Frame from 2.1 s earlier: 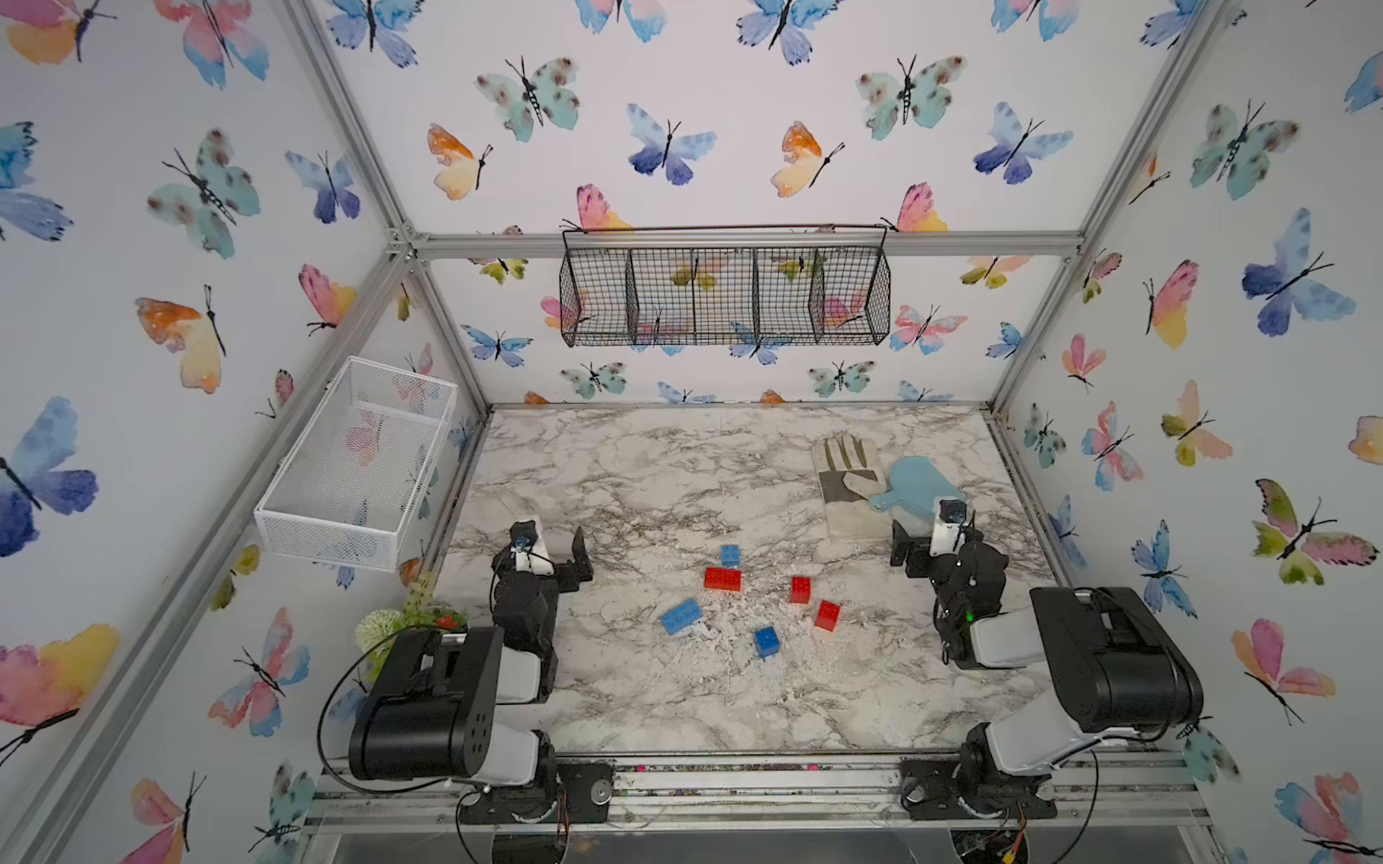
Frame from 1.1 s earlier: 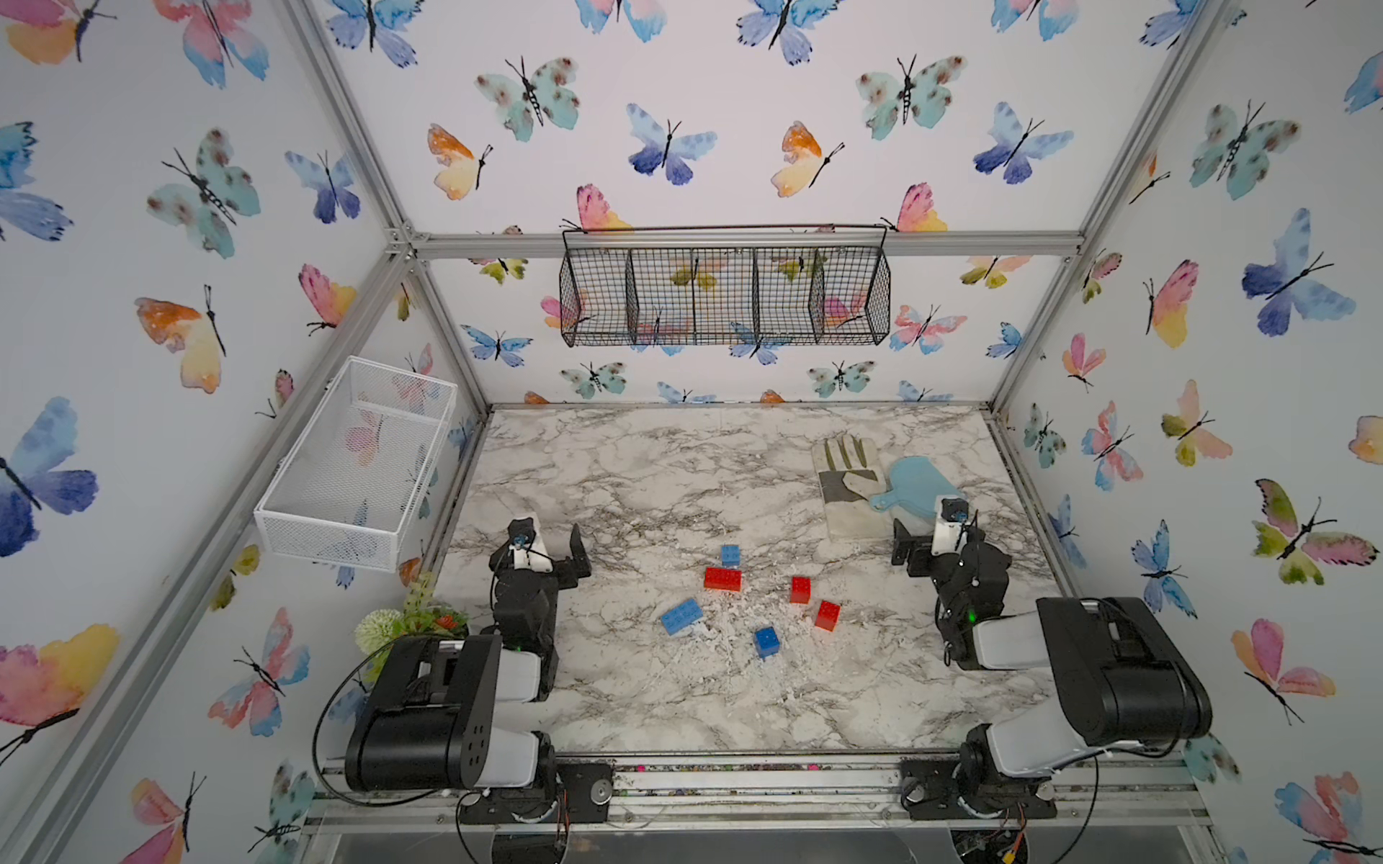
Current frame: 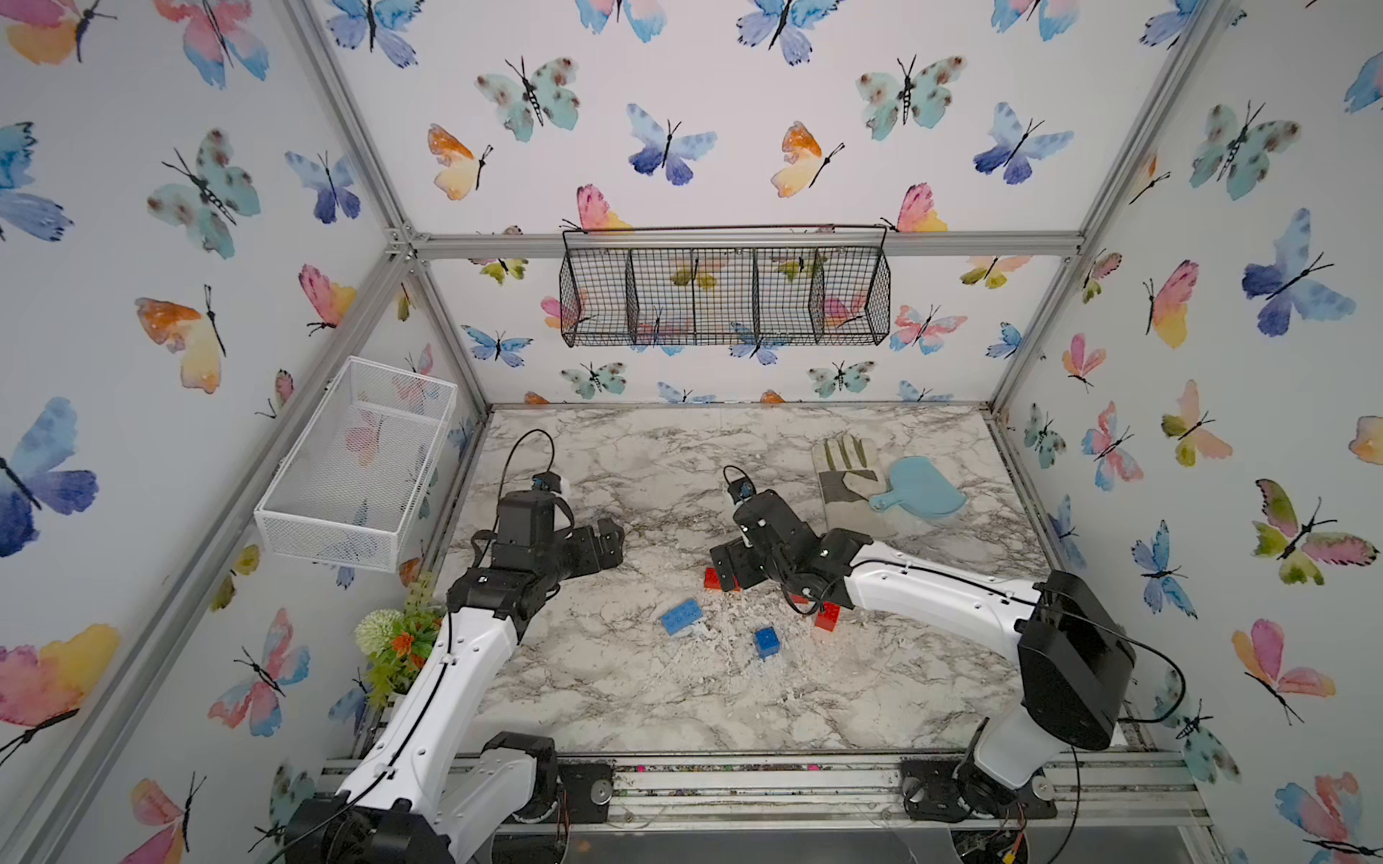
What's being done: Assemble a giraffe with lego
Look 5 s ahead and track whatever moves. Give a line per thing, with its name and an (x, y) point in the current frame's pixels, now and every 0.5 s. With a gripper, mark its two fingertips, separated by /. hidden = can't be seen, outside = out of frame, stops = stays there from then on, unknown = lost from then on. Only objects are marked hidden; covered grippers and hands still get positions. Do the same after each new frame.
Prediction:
left gripper: (596, 518)/(622, 529) (619, 553)/(636, 570) (626, 561)/(641, 579) (627, 564)/(642, 581) (628, 566)/(643, 584) (640, 567)/(656, 587) (665, 559)/(682, 578) stops
right gripper: (718, 577)/(735, 553) (685, 619)/(688, 587) (676, 639)/(665, 608) (679, 640)/(666, 613) (683, 631)/(671, 611) (700, 630)/(687, 611) (738, 639)/(727, 619) (776, 660)/(763, 640) (776, 650)/(765, 630) stops

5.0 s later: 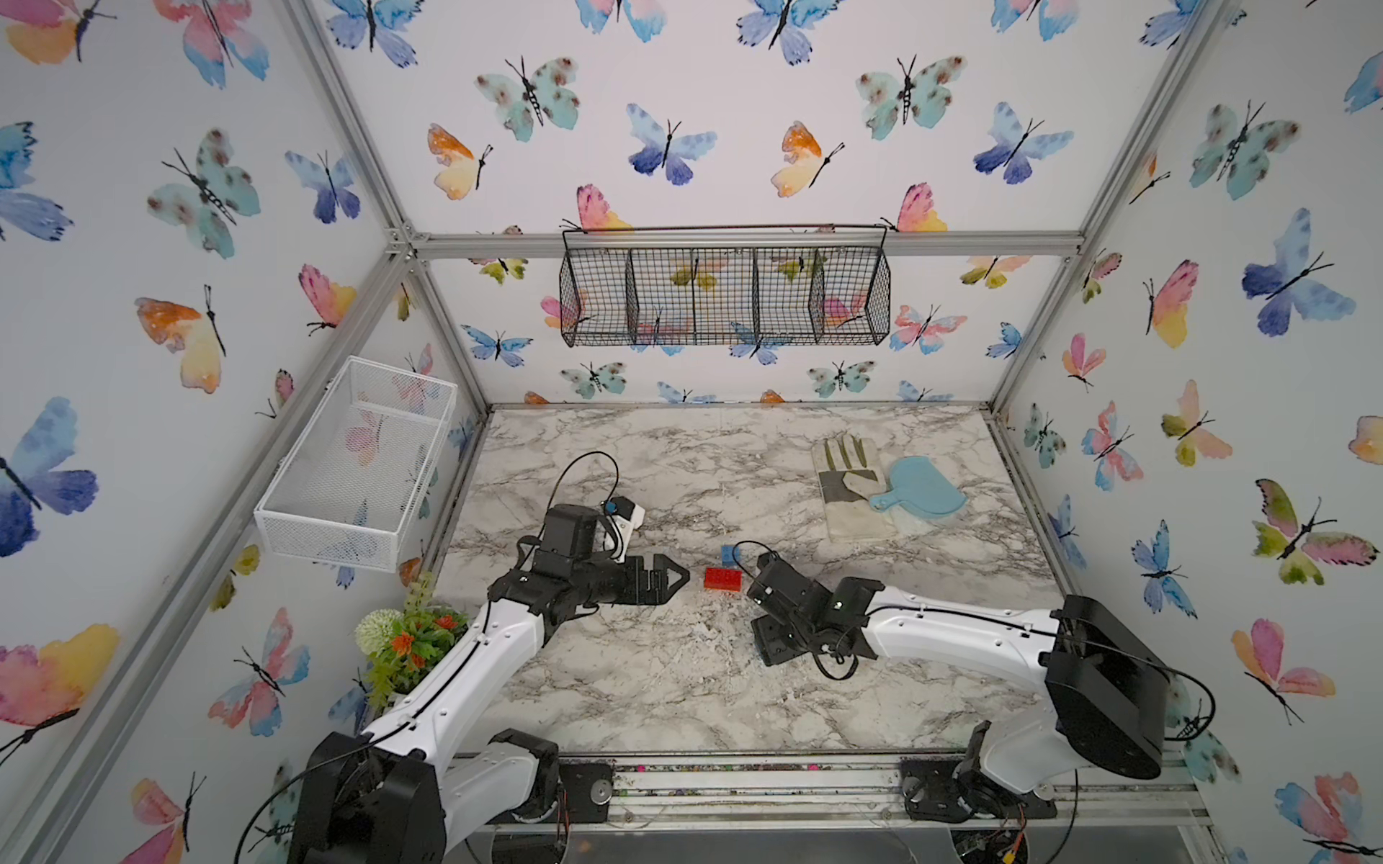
right gripper: (776, 648)/(763, 629) (775, 647)/(763, 628) (770, 642)/(760, 623) (758, 622)/(750, 603) (766, 592)/(759, 572) (765, 583)/(760, 564) (768, 584)/(768, 565) (773, 590)/(773, 571) (772, 592)/(771, 573) stops

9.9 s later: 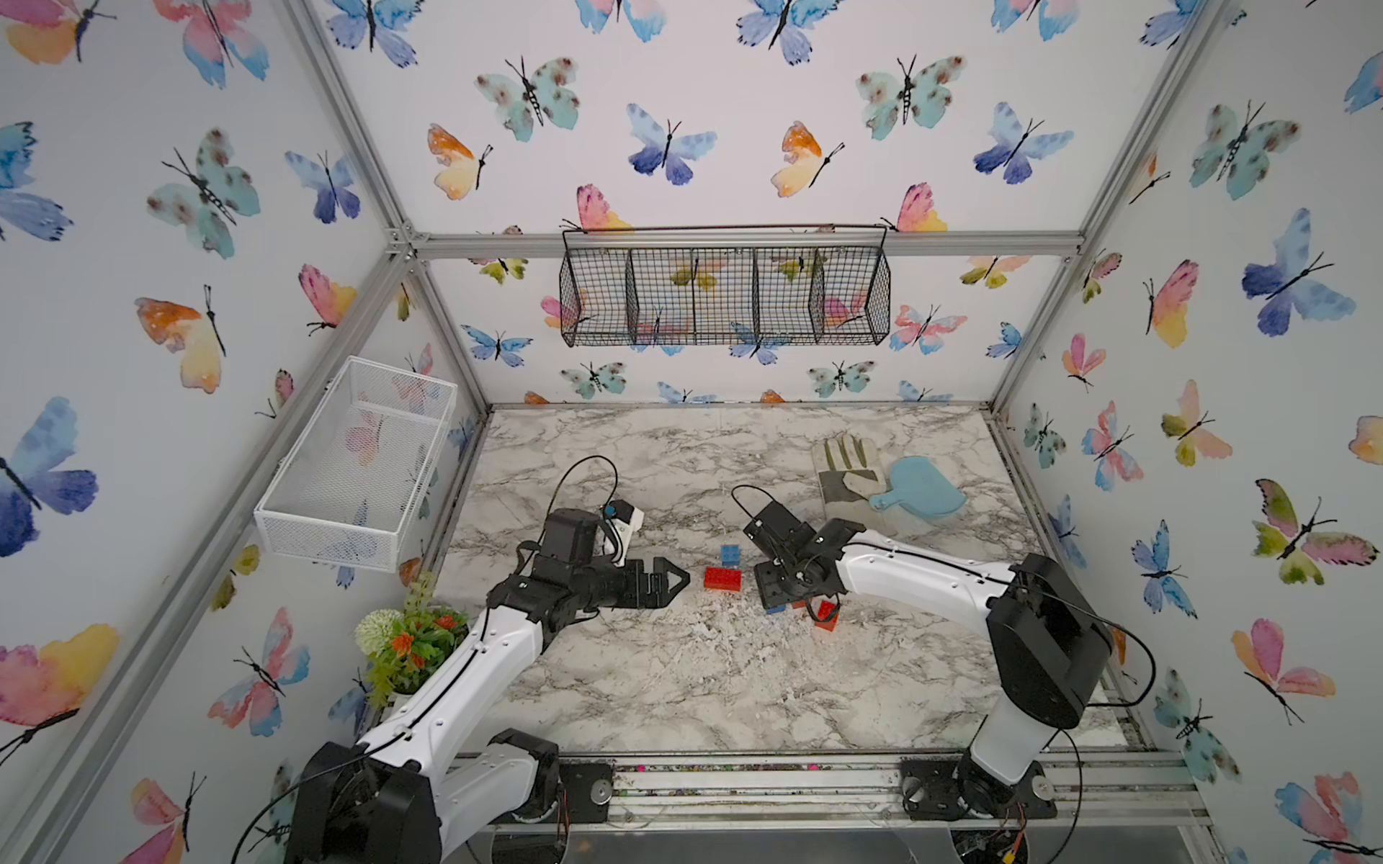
left gripper: (674, 562)/(691, 577) (674, 562)/(691, 577) (674, 562)/(691, 577) (674, 562)/(694, 577) (686, 572)/(702, 589) (699, 584)/(716, 604) stops
right gripper: (776, 598)/(767, 579) (776, 598)/(767, 579) (776, 598)/(767, 579) (776, 598)/(767, 579) (768, 596)/(761, 563) (803, 616)/(803, 580) (805, 624)/(817, 593) (808, 626)/(824, 600) (815, 624)/(829, 604) (813, 605)/(826, 586) (792, 583)/(803, 564)

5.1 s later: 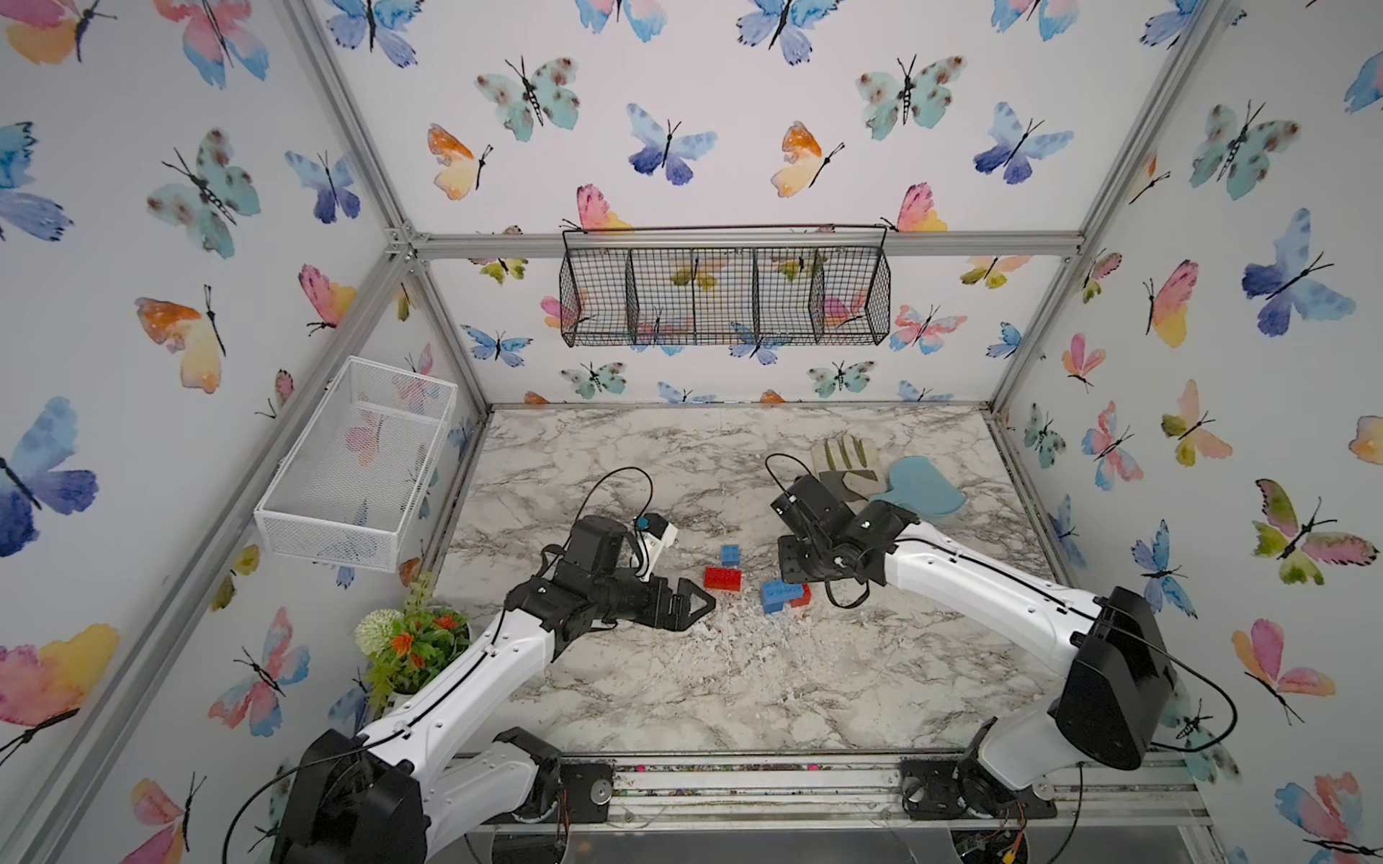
right gripper: (787, 579)/(797, 559) (769, 579)/(780, 559) (763, 586)/(774, 567) (764, 590)/(774, 570) (765, 593)/(775, 573) (765, 594)/(776, 575) (767, 597)/(778, 578) (769, 598)/(780, 578) (770, 595)/(781, 576) (771, 601)/(781, 581) (769, 607)/(778, 585)

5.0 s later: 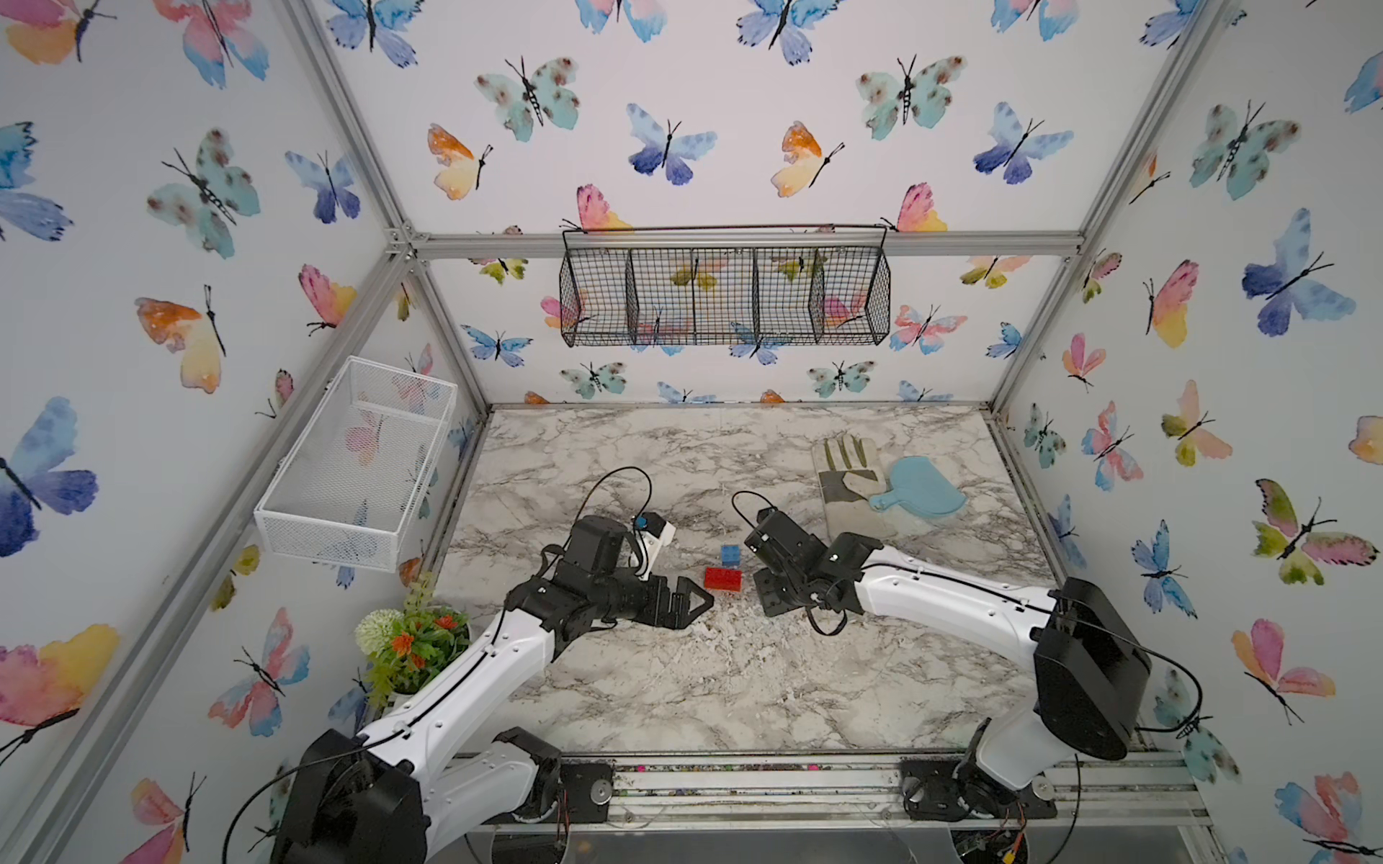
right gripper: (769, 607)/(778, 585) (769, 606)/(778, 585) (768, 604)/(777, 584) (764, 600)/(773, 581) (763, 601)/(773, 582) (765, 603)/(776, 583) (771, 596)/(784, 579) (776, 594)/(789, 577) (775, 595)/(791, 573) (755, 582)/(760, 546) (728, 570)/(733, 536)

